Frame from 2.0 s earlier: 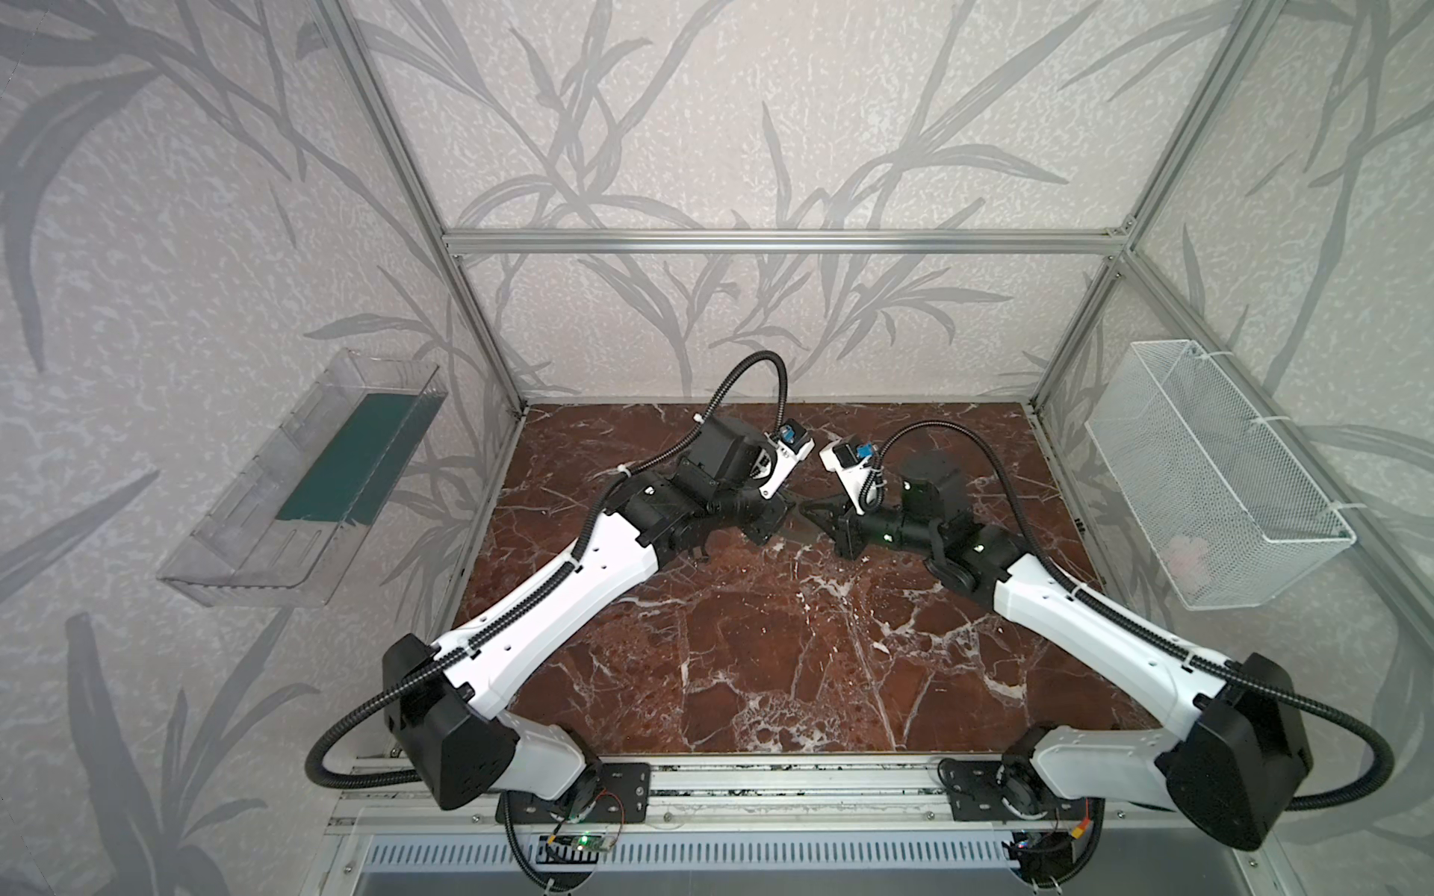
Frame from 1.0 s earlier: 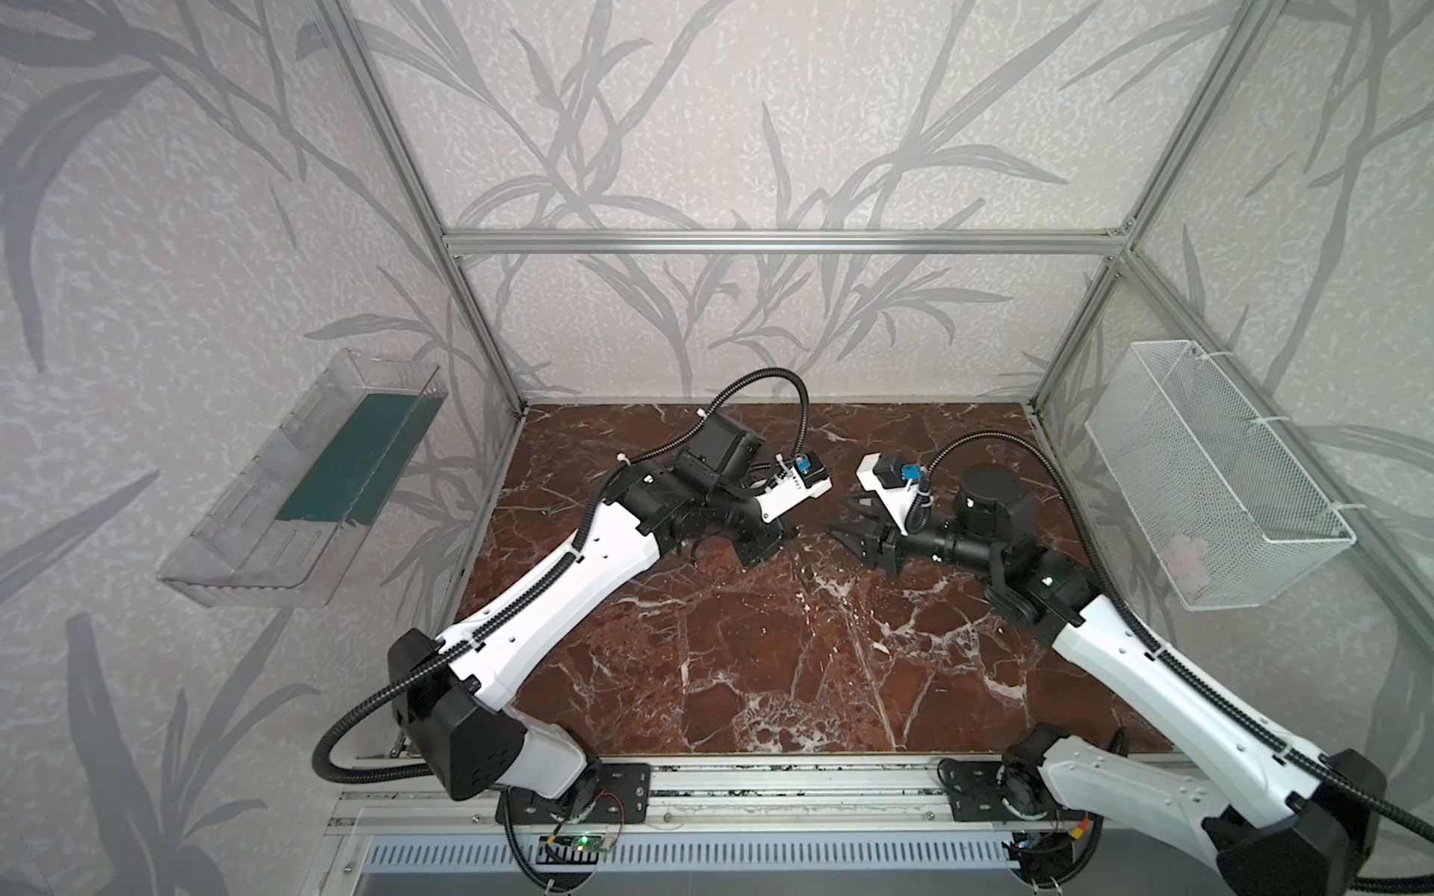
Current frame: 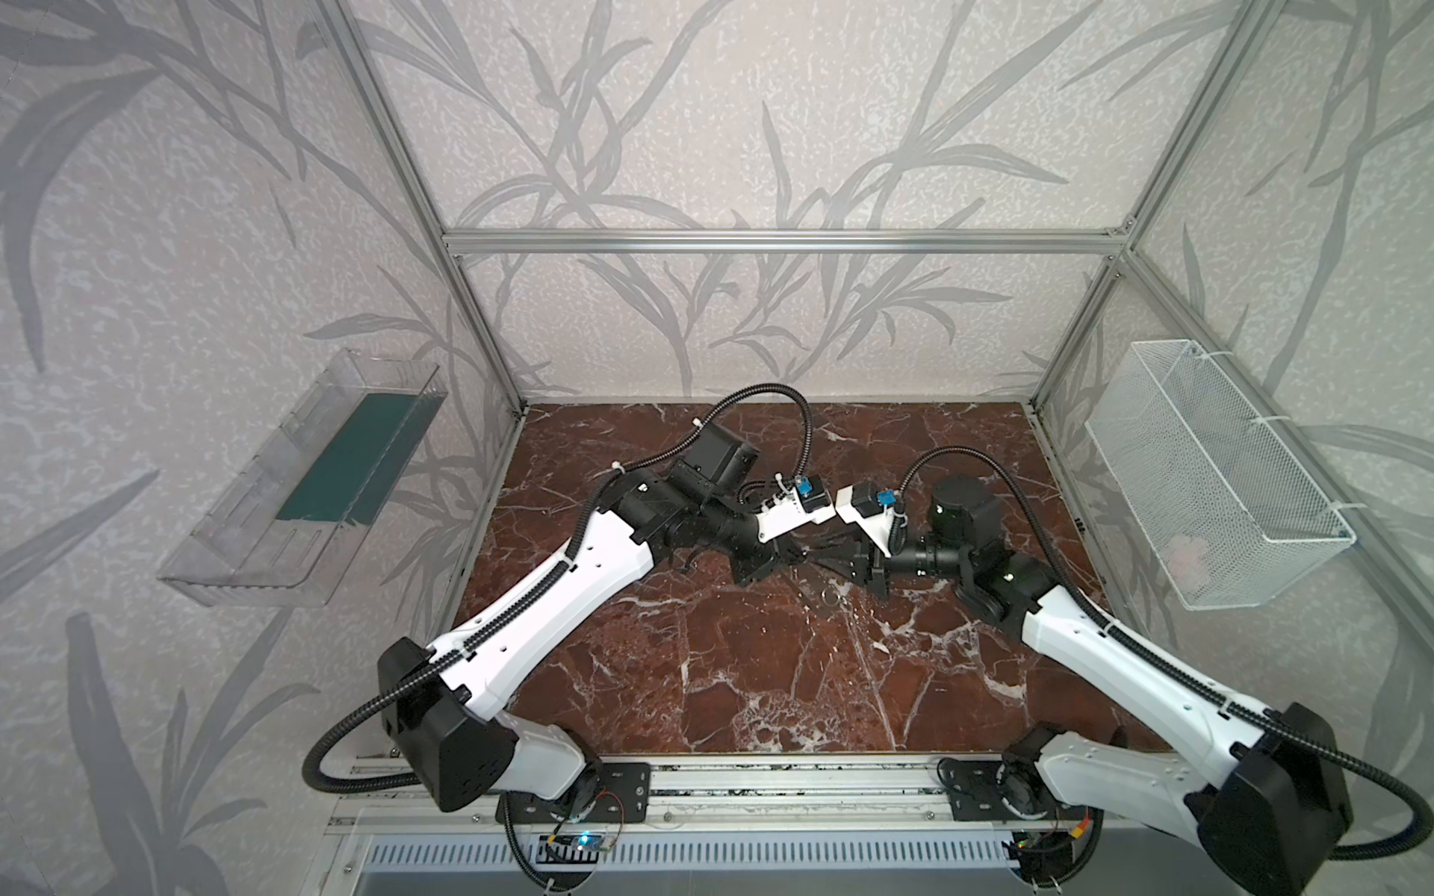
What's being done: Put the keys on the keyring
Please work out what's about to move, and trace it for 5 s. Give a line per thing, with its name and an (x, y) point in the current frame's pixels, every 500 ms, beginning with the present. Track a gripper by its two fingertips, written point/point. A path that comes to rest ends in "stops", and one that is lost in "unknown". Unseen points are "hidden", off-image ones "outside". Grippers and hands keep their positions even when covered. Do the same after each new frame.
left gripper: (802, 556)/(798, 560) (802, 556)/(798, 560) (802, 551)/(798, 556) (788, 534)/(786, 538) (784, 523)/(784, 527) (791, 524)/(791, 529) (793, 524)/(793, 529) (794, 525)/(794, 530) (795, 529)/(795, 533) (792, 532)/(791, 538) (791, 538)/(789, 544)

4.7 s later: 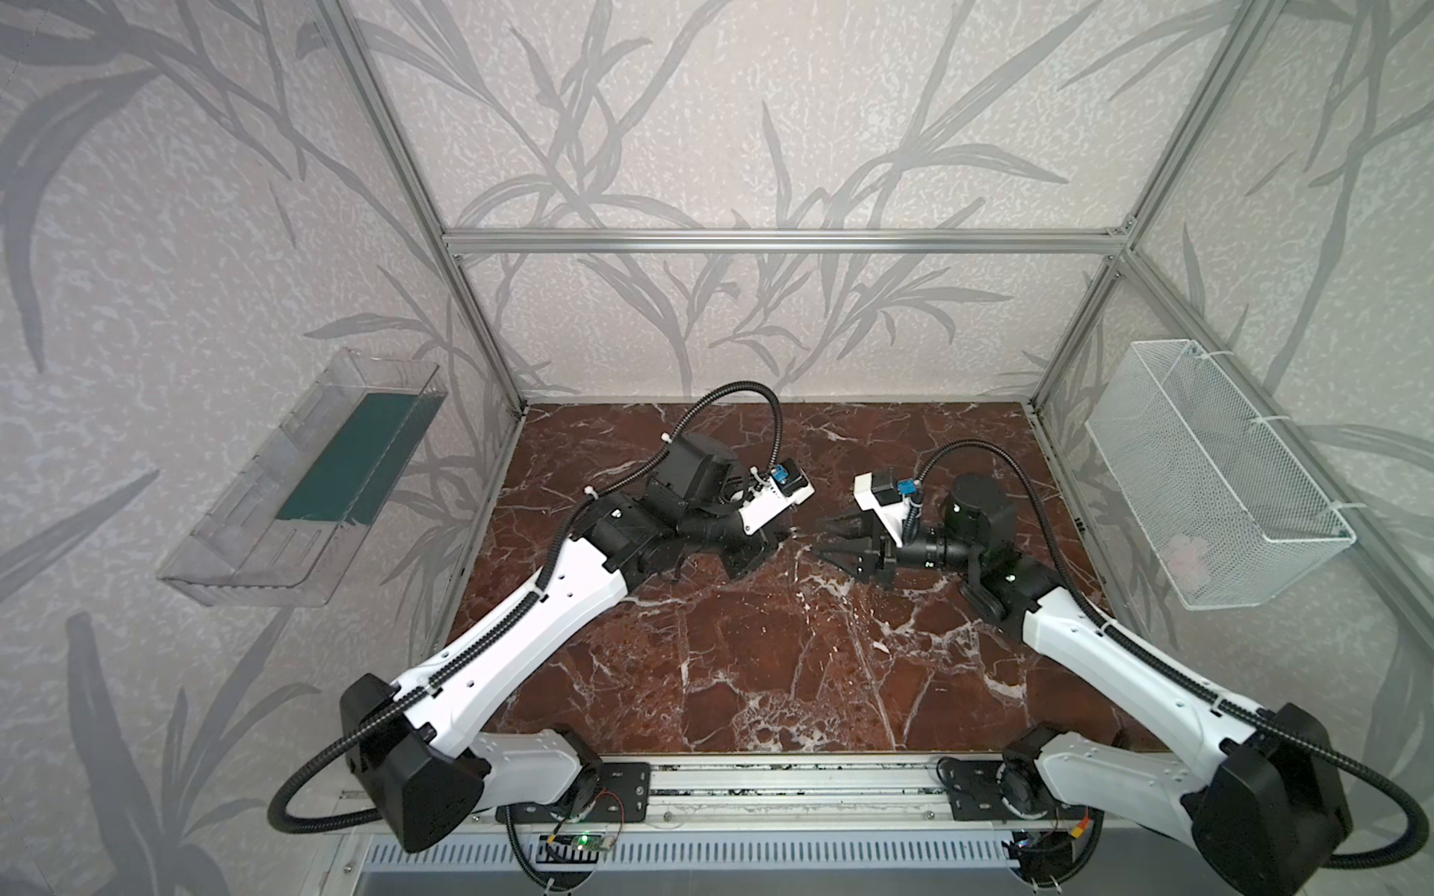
metal keyring holder with rings: (791, 556) (791, 562) (791, 567) (791, 567) (791, 566) (783, 552) (769, 522) (780, 505) (780, 504) (780, 504) (779, 522)
left gripper: (791, 533)/(789, 540) (791, 542)/(789, 547) (791, 549)/(789, 553) (791, 549)/(789, 553) (791, 547)/(789, 551) (782, 529)/(780, 534) (767, 495)/(767, 500) (781, 475)/(781, 479) (782, 472)/(782, 476) (782, 471)/(782, 475) (784, 490)/(784, 494)
right gripper: (820, 531)/(813, 553) (810, 535)/(807, 553) (801, 539)/(801, 553) (797, 543)/(797, 551) (795, 543)/(795, 550) (792, 526)/(792, 532) (788, 489)/(788, 496) (784, 473)/(784, 479) (784, 470)/(784, 477) (784, 470)/(784, 477) (797, 478)/(797, 491)

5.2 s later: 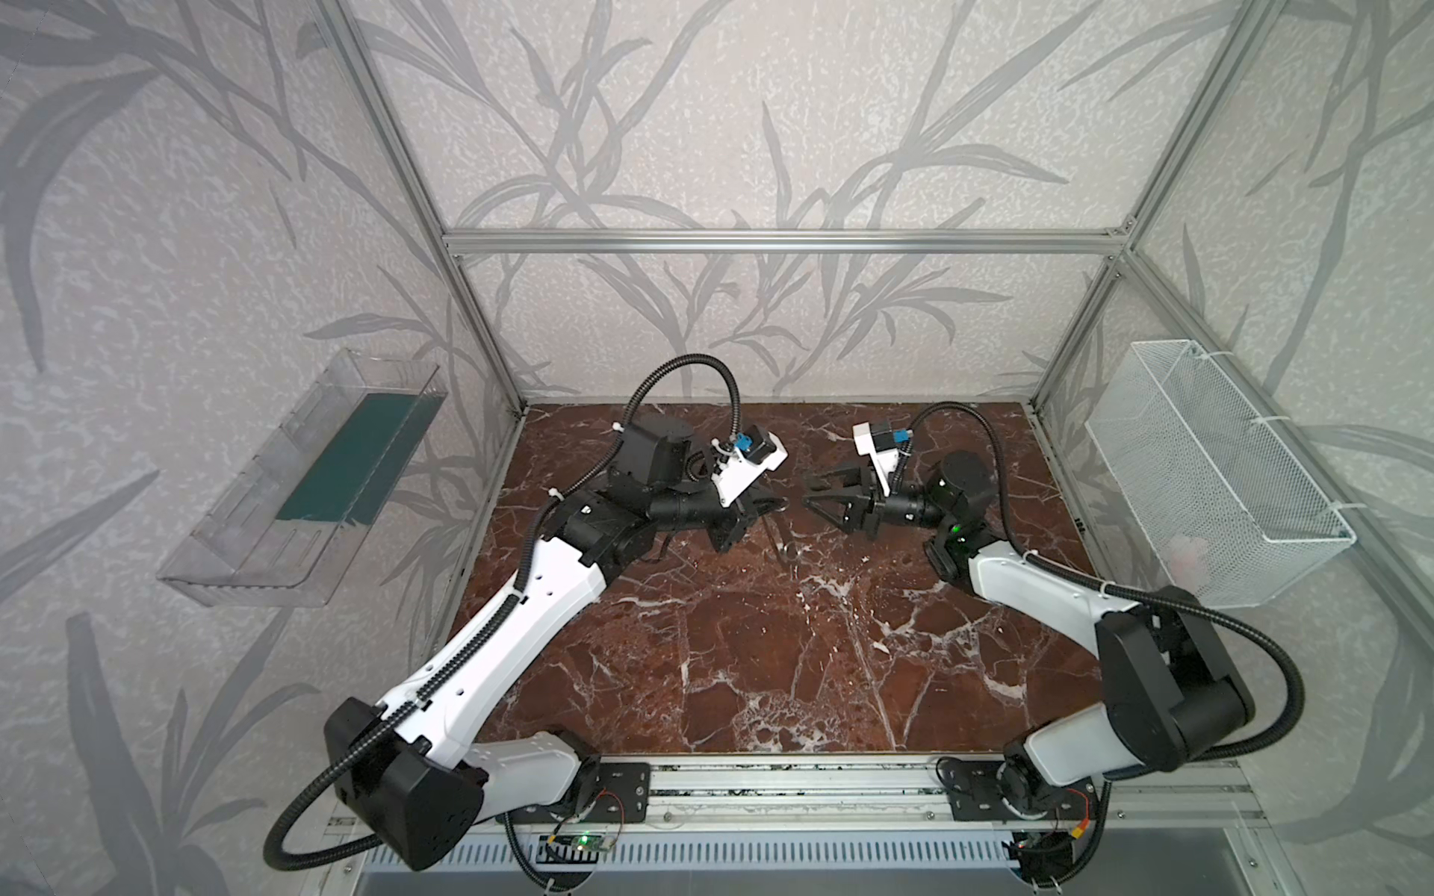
left gripper: (784, 500)/(784, 504) (780, 524)/(778, 529) (777, 527)/(775, 531) (775, 529)/(773, 533) (777, 529)/(775, 533) (779, 532)/(777, 537) (784, 525)/(782, 529) (791, 520)/(789, 524) stops
right gripper: (804, 482)/(804, 500) (795, 517)/(795, 533) (787, 529)/(788, 543) (782, 535)/(784, 545) (784, 531)/(784, 538) (793, 511)/(793, 517) (793, 506)/(793, 513) (791, 513)/(791, 520) stops

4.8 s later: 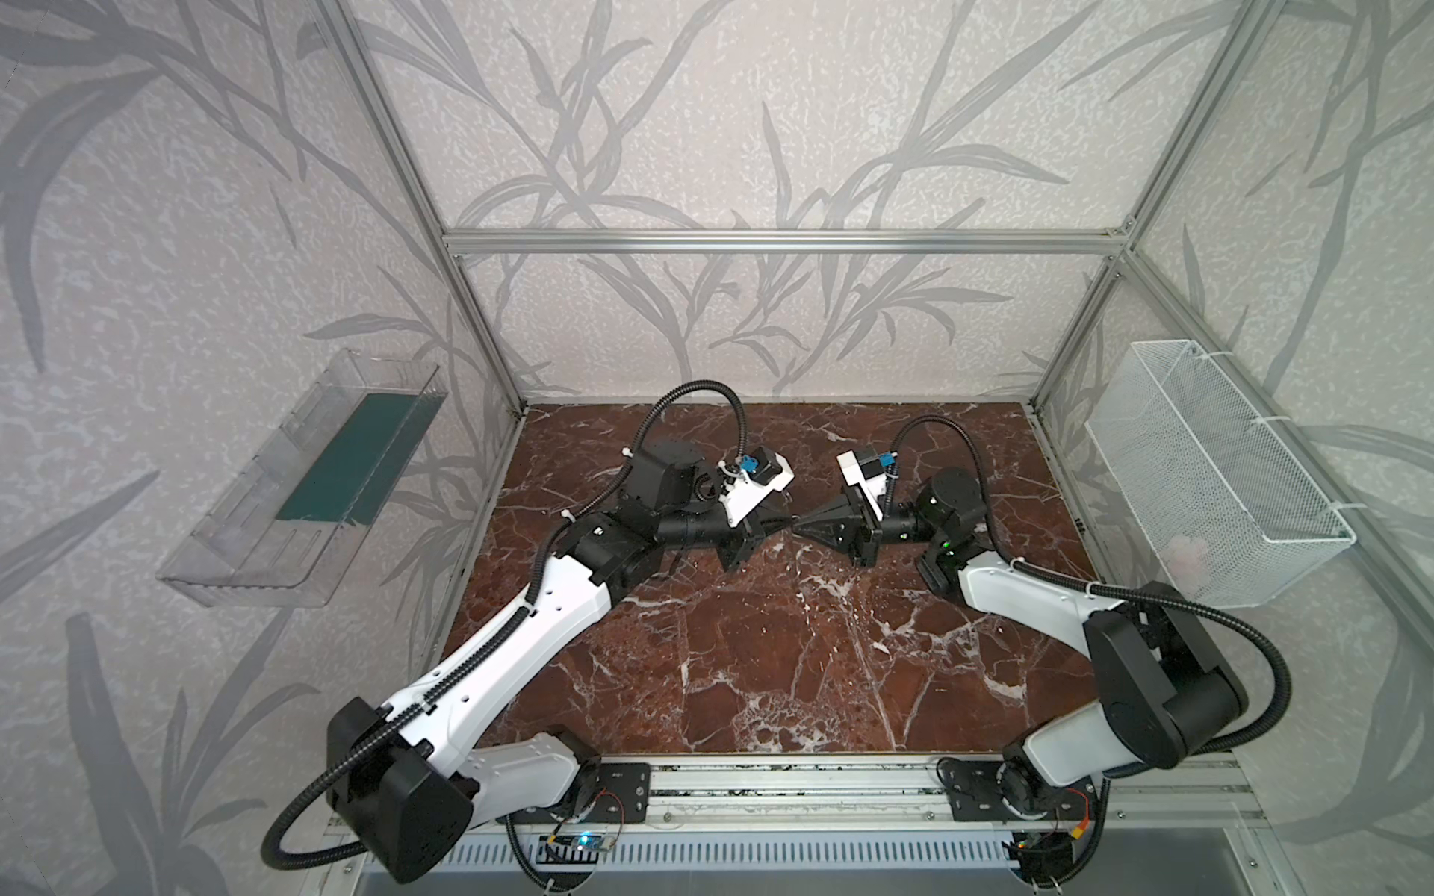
right gripper: (791, 522)/(791, 529) (791, 514)/(791, 526) (809, 507)/(807, 522) (838, 505)/(833, 516) (855, 500)/(850, 510) (858, 497)/(855, 510) (856, 504)/(855, 519) (853, 506)/(854, 520) (852, 503)/(855, 517) stops

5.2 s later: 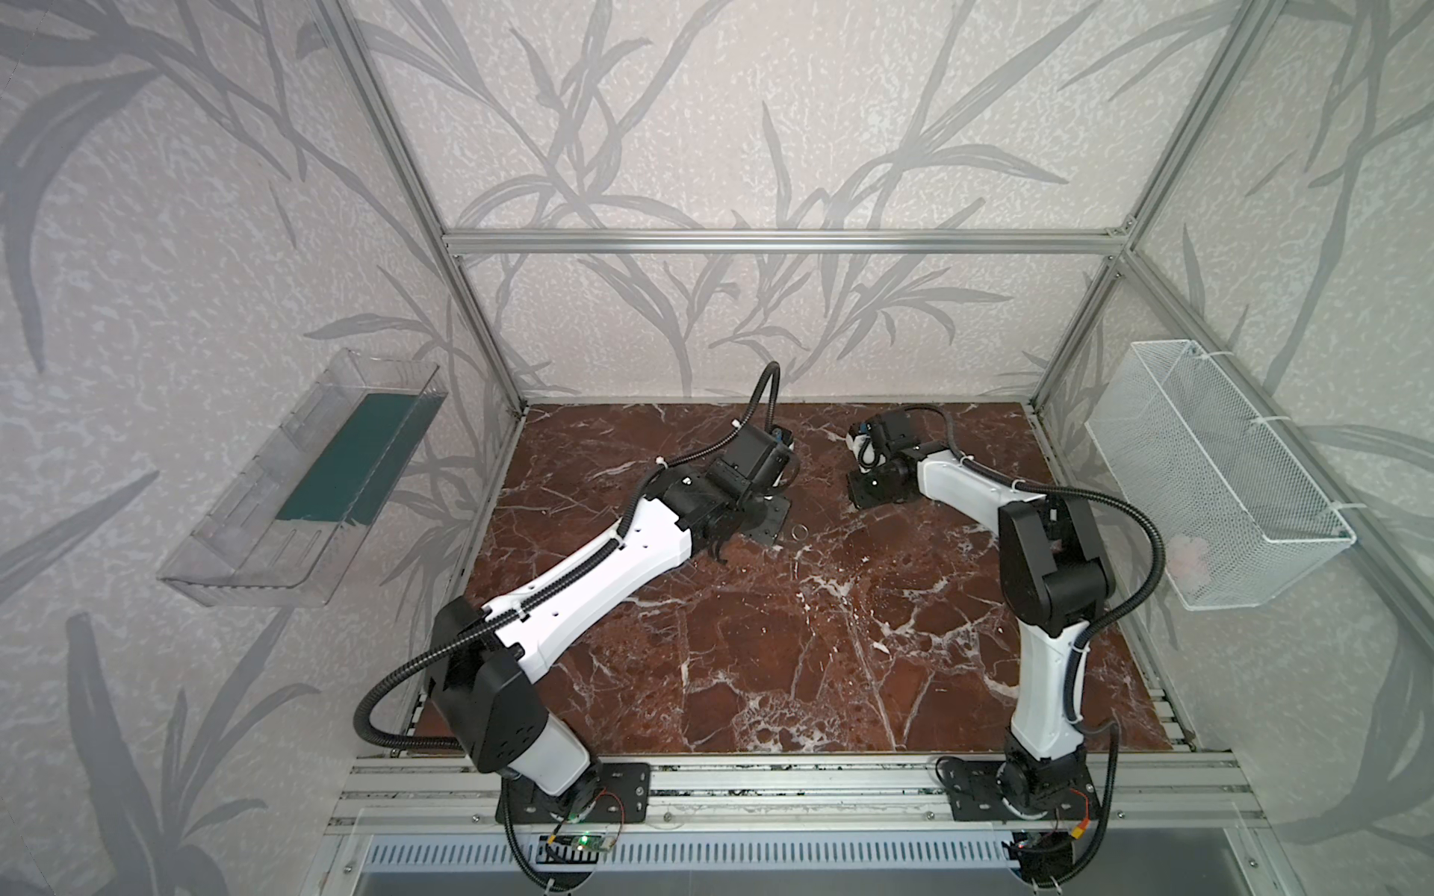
metal keyring holder with rings: (768, 533) (768, 533) (768, 533) (768, 533) (768, 533) (768, 533) (772, 535) (776, 537) (783, 539) (792, 541) (795, 548)
yellow-headed key: hidden hidden hidden hidden hidden hidden hidden (856, 477) (840, 492) (817, 513) (816, 515)
left gripper: (771, 529)/(764, 531) (771, 529)/(764, 531) (771, 529)/(764, 531) (771, 529)/(764, 531) (771, 529)/(764, 531) (771, 529)/(764, 531) (774, 530)/(767, 533) (778, 532)/(771, 535) (786, 535)/(780, 538) (796, 539)/(789, 543) (800, 546)/(793, 551)
right gripper: (852, 493)/(858, 506) (849, 495)/(856, 506) (849, 499)/(856, 508) (852, 502)/(856, 508) (852, 504)/(856, 508) (852, 502)/(856, 507) (852, 495)/(854, 501) (852, 487)/(852, 493) (838, 498)/(838, 505) (820, 517)/(820, 524) (820, 517)/(820, 524)

